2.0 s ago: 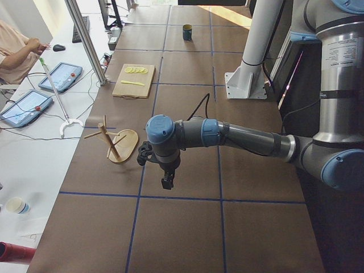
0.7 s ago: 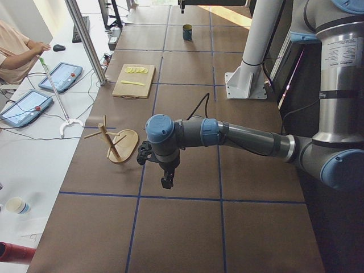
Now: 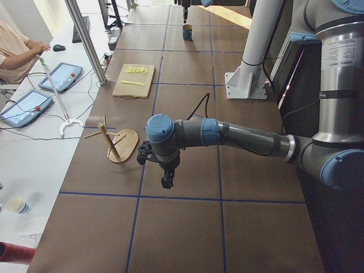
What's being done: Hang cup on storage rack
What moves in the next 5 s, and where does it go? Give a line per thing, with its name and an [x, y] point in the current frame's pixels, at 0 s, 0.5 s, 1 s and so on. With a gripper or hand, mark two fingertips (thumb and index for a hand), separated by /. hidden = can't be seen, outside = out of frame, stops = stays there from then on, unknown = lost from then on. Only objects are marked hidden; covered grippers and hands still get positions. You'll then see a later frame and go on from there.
dark teal cup: [187, 32] [187, 32] [186, 33] [184, 33] [183, 39] [182, 56] [181, 71] [182, 76] [183, 80] stops
hand on the left: [43, 46]/[49, 48] [43, 46]/[49, 48] [43, 46]/[49, 49] [43, 46]/[49, 49] [40, 45]/[46, 47] [33, 41]/[38, 42] [26, 36]/[30, 36] [13, 29]/[16, 27] [3, 23]/[4, 20] [2, 21]/[3, 17] [2, 19]/[3, 15]
hand on the right: [44, 43]/[51, 46] [44, 43]/[51, 46] [44, 43]/[51, 46] [44, 43]/[51, 46] [43, 43]/[49, 45] [38, 40]/[43, 43] [32, 38]/[37, 40] [27, 35]/[33, 35] [23, 33]/[29, 30] [21, 31]/[27, 28] [20, 30]/[25, 26]
robot's right gripper: [186, 25]/[186, 20] [188, 31]/[187, 26] [188, 32]/[188, 31] [188, 32]/[188, 32] [180, 36]/[180, 36] [179, 55]/[179, 54] [182, 69]/[182, 69] [184, 76]/[184, 75] [182, 76]/[182, 70] [178, 58]/[178, 51] [165, 33]/[165, 27]

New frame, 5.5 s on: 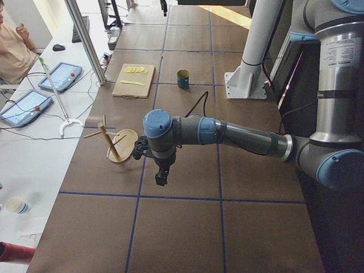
dark teal cup: [183, 80] [183, 80] [183, 80] [183, 80] [183, 80] [183, 80] [183, 80] [183, 80] [181, 75] [178, 68] [175, 60]
hand on the left: [1, 18]/[2, 13] [1, 18]/[2, 13] [1, 18]/[2, 13] [1, 18]/[2, 13] [1, 18]/[2, 13] [1, 18]/[2, 13] [1, 18]/[2, 13] [1, 18]/[1, 14] [9, 23]/[10, 21] [21, 30]/[24, 31] [33, 37]/[37, 41]
hand on the right: [18, 28]/[23, 24] [20, 26]/[25, 24] [22, 24]/[28, 25] [25, 25]/[29, 24] [28, 28]/[32, 26] [33, 34]/[38, 34] [38, 40]/[44, 42] [44, 44]/[50, 46] stops
robot's left gripper: [164, 182]/[171, 163] [158, 179]/[168, 160] [150, 162]/[162, 146] [154, 127]/[168, 118] [166, 102]/[179, 96] [180, 90]/[192, 86] [183, 87]/[194, 83] [184, 86]/[195, 82] [186, 84]/[191, 83] [187, 79]/[190, 78] [181, 65]/[182, 62]
robot's right gripper: [168, 13]/[166, 7] [185, 1]/outside [192, 1]/outside stops

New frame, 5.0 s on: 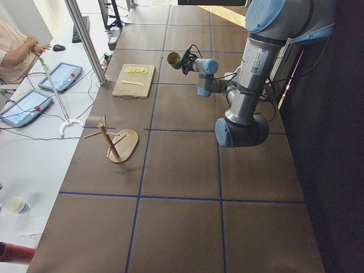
dark teal cup: [175, 60] [147, 62] [120, 64] [102, 86] [97, 100] [100, 111] [104, 118] [107, 120] stops
hand on the left: [34, 38]/[38, 42] [36, 40]/[41, 44] [39, 42]/[44, 46] stops
robot's left gripper: [179, 64]/[180, 61] [157, 57]/[156, 54] [129, 60]/[127, 57] [106, 81]/[103, 79] [104, 96]/[101, 95] [108, 106]/[105, 105] [112, 112]/[109, 111] [119, 113]/[108, 110] [124, 112]/[112, 109] [141, 107]/[132, 98] [148, 120]/[148, 103]

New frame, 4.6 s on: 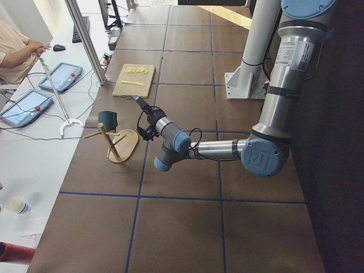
robot's left gripper: [145, 108]/[138, 97] [147, 125]/[150, 108] [138, 150]/[149, 135] [124, 177]/[140, 166] [101, 206]/[123, 203] [122, 240]/[142, 227] [158, 221]/[163, 200] [165, 208]/[168, 187] [165, 205]/[168, 184] [167, 205]/[170, 184] [168, 205]/[171, 185]

